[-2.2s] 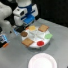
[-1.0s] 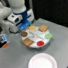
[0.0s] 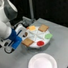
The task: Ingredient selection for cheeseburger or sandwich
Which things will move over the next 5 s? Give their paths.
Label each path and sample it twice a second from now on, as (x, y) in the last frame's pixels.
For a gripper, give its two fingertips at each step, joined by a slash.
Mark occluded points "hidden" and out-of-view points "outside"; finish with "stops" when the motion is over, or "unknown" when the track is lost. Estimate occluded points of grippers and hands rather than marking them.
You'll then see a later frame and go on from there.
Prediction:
toasted bread slice: (28, 42) (28, 42) (28, 42) (28, 42) (28, 42) (28, 42) (28, 42) (28, 42) (28, 42) (27, 42) (26, 43)
gripper: (18, 45)/(24, 38) (19, 45)/(24, 36) (20, 46)/(24, 37) (22, 47)/(25, 38) (23, 48)/(25, 40) (24, 47)/(26, 39) (24, 46)/(26, 37) (25, 45)/(27, 37) (25, 42)/(26, 39) (25, 42)/(25, 41) (24, 42)/(24, 41)

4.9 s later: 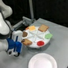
toasted bread slice: (26, 42) (25, 46) (30, 51) (41, 55) (43, 59) (43, 61) (44, 63) (44, 64) (44, 65) (44, 66) (44, 66)
gripper: (24, 42)/(24, 41) (22, 45)/(23, 44) (26, 51)/(27, 50) (37, 54)/(38, 53) (39, 59)/(40, 58) (39, 61)/(40, 60) (41, 63)/(41, 62) (42, 64)/(42, 63) (42, 64)/(43, 63) (41, 66)/(42, 62) outside/(43, 59)

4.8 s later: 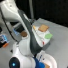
gripper: outside/(43, 61) outside/(43, 59) (38, 65)/(43, 54) (40, 59)/(47, 49) (40, 48)/(47, 39) (34, 35)/(42, 29) (33, 34)/(40, 29) (34, 33)/(41, 28) (33, 34)/(40, 29) (33, 34)/(39, 29) (32, 35)/(38, 31)

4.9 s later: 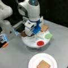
brown burger patty: (24, 34) (24, 34) (24, 34) (24, 34) (24, 34) (24, 34) (24, 36) (24, 39) (28, 43) stops
yellow cheese slice: hidden hidden hidden hidden hidden hidden hidden (27, 31) (24, 36) stops
toasted bread slice: (43, 28) (43, 28) (43, 28) (43, 28) (44, 28) (44, 28) (42, 28) (37, 27) (31, 28) stops
green lettuce leaf: (49, 36) (49, 36) (49, 36) (49, 36) (49, 36) (49, 36) (49, 35) (47, 31) (42, 28) stops
red tomato slice: (40, 43) (40, 43) (40, 43) (40, 43) (41, 43) (41, 43) (43, 43) (47, 40) (48, 35) stops
gripper: (32, 35)/(38, 30) (33, 36)/(38, 32) (33, 37)/(39, 32) (33, 37)/(38, 32) (33, 38)/(38, 33) (34, 38)/(39, 33) (34, 39)/(37, 33) (35, 39)/(36, 33) (37, 39)/(35, 34) (39, 39)/(35, 34) (38, 39)/(35, 34)

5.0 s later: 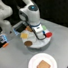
gripper: (38, 39)/(35, 34) (39, 37)/(36, 32) (38, 37)/(36, 31) (34, 37)/(36, 31) (28, 40)/(35, 34) (23, 43)/(31, 37) (21, 45)/(28, 38) (21, 46)/(26, 38) (23, 46)/(28, 39) (23, 46)/(28, 39) (25, 46)/(29, 38)

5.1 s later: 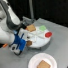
brown burger patty: (28, 43) (28, 43) (28, 43) (28, 43) (28, 43) (28, 43) (28, 43) (28, 43) (29, 43) (29, 42) (29, 42)
gripper: (25, 46)/(29, 38) (24, 47)/(27, 38) (25, 47)/(28, 38) (25, 47)/(28, 39) (25, 47)/(28, 39) (26, 47)/(29, 39) (26, 47)/(29, 39) (27, 45)/(29, 40) (28, 44)/(28, 42) (28, 43)/(29, 42) (29, 42)/(29, 41)

